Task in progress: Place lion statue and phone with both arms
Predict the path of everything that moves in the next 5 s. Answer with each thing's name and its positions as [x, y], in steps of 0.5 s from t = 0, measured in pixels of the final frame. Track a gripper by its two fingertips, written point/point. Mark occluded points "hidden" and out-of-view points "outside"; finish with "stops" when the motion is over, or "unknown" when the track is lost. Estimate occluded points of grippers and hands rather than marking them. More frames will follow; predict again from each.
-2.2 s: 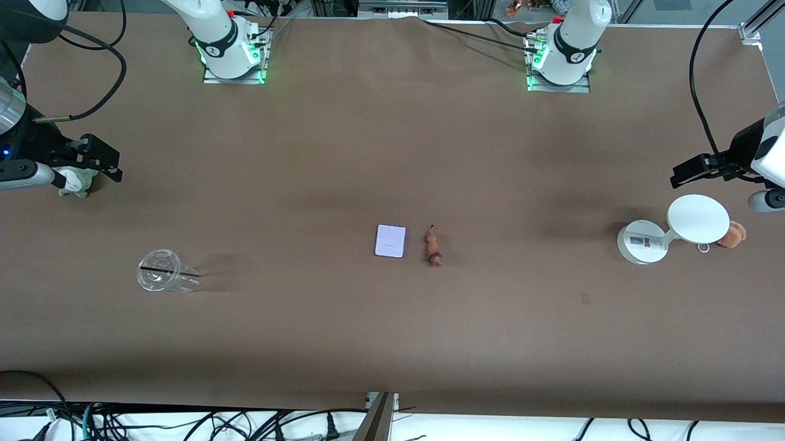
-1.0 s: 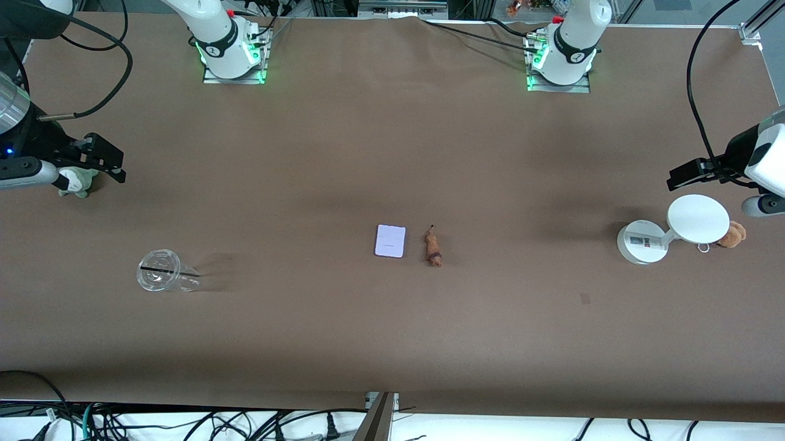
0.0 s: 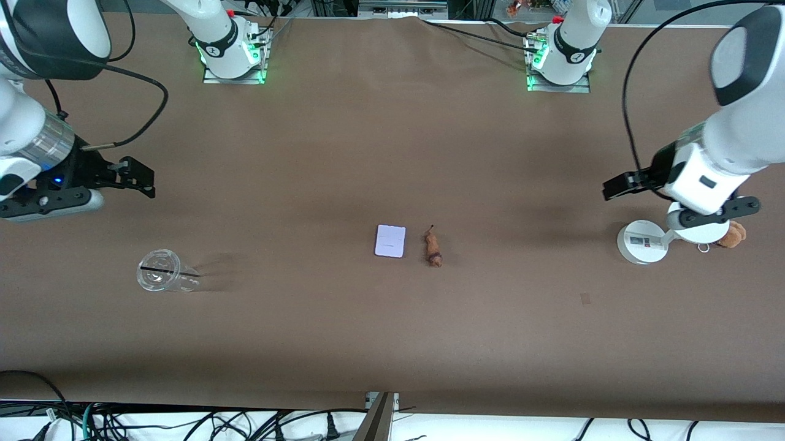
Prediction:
brown lion statue: [433, 247] [433, 247] [433, 247] [433, 247] hidden hidden hidden hidden hidden [568, 270] [593, 248]
robot's left gripper: [604, 195]/[646, 186] [550, 215]/[590, 204] [477, 235]/[514, 227] [427, 237]/[462, 231] [419, 246]/[452, 243] [418, 250]/[451, 246] [423, 251]/[436, 250] [444, 260]/[456, 258] [520, 281]/[533, 280] [572, 271]/[584, 270] [587, 248]/[598, 247]
robot's right gripper: [105, 202]/[153, 195] [145, 218]/[187, 210] [144, 219]/[187, 210] [144, 219]/[187, 210] [144, 219]/[187, 210] [144, 219]/[187, 210] [143, 219]/[186, 210] [152, 217]/[195, 209] [237, 200]/[277, 199] [335, 210]/[370, 216] [374, 225]/[406, 231]

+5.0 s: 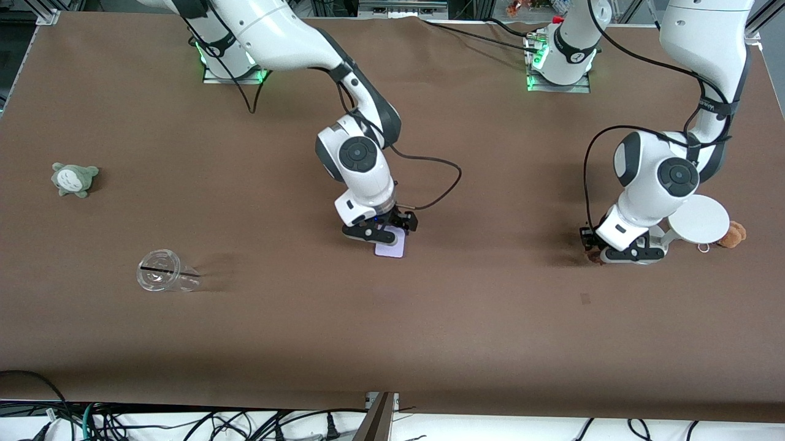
lavender folded phone: [390, 241] [390, 241] [390, 241] [378, 246] [356, 256] [302, 268] [269, 270] [248, 271] stops
robot's left gripper: [587, 247]/[598, 247] [600, 238]/[611, 238] [602, 240]/[614, 240] [602, 242]/[620, 242] [600, 244]/[634, 243] [586, 239]/[620, 238] [603, 231]/[640, 229] [646, 209]/[691, 205] [666, 186]/[714, 182] [665, 177]/[710, 173] [664, 175]/[710, 171]
robot's right gripper: [375, 226]/[406, 232] [376, 239]/[408, 241] [373, 240]/[404, 242] [375, 241]/[402, 243] [338, 259]/[367, 259] [287, 269]/[316, 268] [240, 272]/[268, 271] [234, 271]/[262, 270] [231, 272]/[263, 271] [215, 261]/[251, 260] [151, 185]/[194, 185]

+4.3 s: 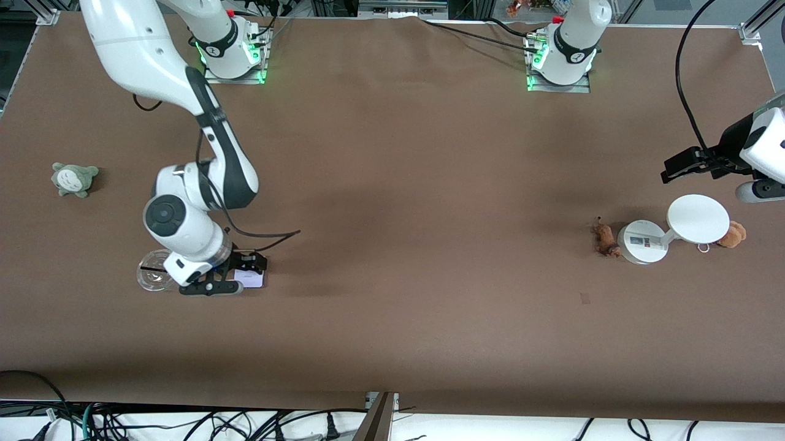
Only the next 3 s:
robot's right gripper: [225, 272]/[259, 270] [176, 210]/[217, 209] [128, 165]/[173, 165] [121, 161]/[167, 162] [125, 161]/[171, 162] [129, 158]/[176, 159] [131, 157]/[179, 157]

